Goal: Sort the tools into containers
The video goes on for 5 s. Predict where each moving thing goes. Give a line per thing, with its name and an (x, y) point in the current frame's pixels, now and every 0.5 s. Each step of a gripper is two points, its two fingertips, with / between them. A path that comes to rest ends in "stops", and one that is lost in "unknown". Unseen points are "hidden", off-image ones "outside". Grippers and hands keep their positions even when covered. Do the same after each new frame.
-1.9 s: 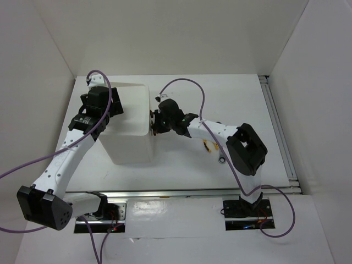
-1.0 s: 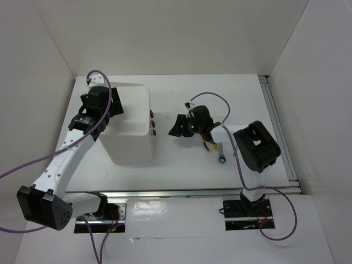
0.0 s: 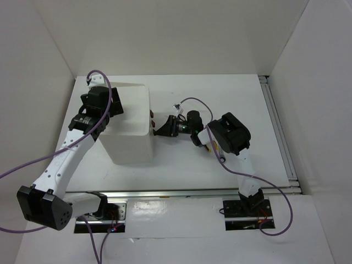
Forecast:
white drawer with brown knob: (140, 134) (140, 134) (140, 134) (141, 134) (154, 133) (164, 132) stops
robot's right gripper: (155, 133)/(158, 134) (154, 131)/(156, 132) (153, 131)/(155, 132) (154, 132)/(154, 132) (171, 130)/(171, 130) (182, 128)/(182, 128) (185, 125)/(193, 126) (199, 119)/(214, 120) (210, 133)/(226, 134) (216, 136)/(225, 137) (219, 138)/(221, 139)

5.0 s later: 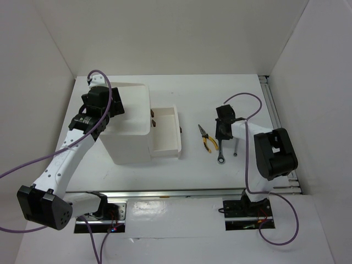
large silver wrench: (220, 142) (219, 132) (200, 121) (171, 124) (163, 128) (159, 135) stops
small silver wrench: (237, 144) (237, 144) (237, 144) (237, 144) hidden hidden (237, 144) (237, 144) (237, 144) (230, 139) (185, 127)
robot's right gripper: (219, 138)/(221, 139) (219, 138)/(221, 138) (208, 106)/(210, 106) (167, 119)/(169, 119) (162, 123)/(164, 123) (158, 126)/(168, 121) (218, 117)/(232, 120) (233, 137)/(244, 142) (237, 145)/(239, 146) (230, 141)/(231, 141) (185, 128)/(186, 128)

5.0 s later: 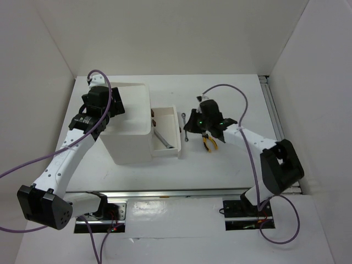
white drawer with brown knob: (165, 132) (165, 132) (165, 132) (152, 133) (142, 134) stops
large silver wrench: (159, 136) (159, 136) (158, 135) (150, 136) hidden hidden hidden hidden hidden hidden hidden
small silver wrench: (185, 127) (166, 136) (167, 137) (155, 138) hidden hidden hidden hidden hidden hidden hidden
yellow-handled pliers: (207, 139) (207, 139) (207, 139) (207, 139) (207, 139) (207, 139) (207, 139) (207, 139) (207, 138) (193, 124) (162, 101)
robot's left gripper: (101, 109)/(119, 105) (101, 109)/(119, 105) (101, 109)/(119, 105) (101, 109)/(119, 105) (101, 109)/(119, 105) (101, 109)/(120, 105) (98, 113)/(119, 109) (84, 105)/(107, 101) (75, 114)/(99, 110) (72, 118)/(96, 114) (75, 121)/(98, 116)
robot's right gripper: (185, 128)/(186, 128) (162, 132)/(170, 132) (191, 117)/(191, 117) (169, 135)/(169, 135) (155, 138)/(155, 138) (166, 134)/(172, 133) (194, 127)/(205, 126) (203, 142)/(212, 141) (201, 146)/(208, 145) (191, 131)/(192, 131) (160, 109)/(161, 108)

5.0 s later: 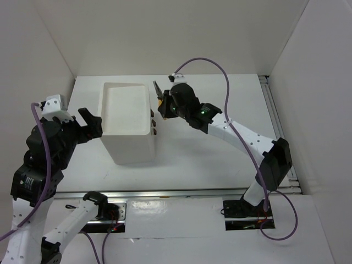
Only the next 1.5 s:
yellow-handled pliers: (162, 101) (125, 94) (121, 109) (121, 109)
robot's right gripper: (160, 109)/(161, 109) (126, 105)/(127, 104) (109, 113)/(127, 106) (163, 98)/(187, 95)

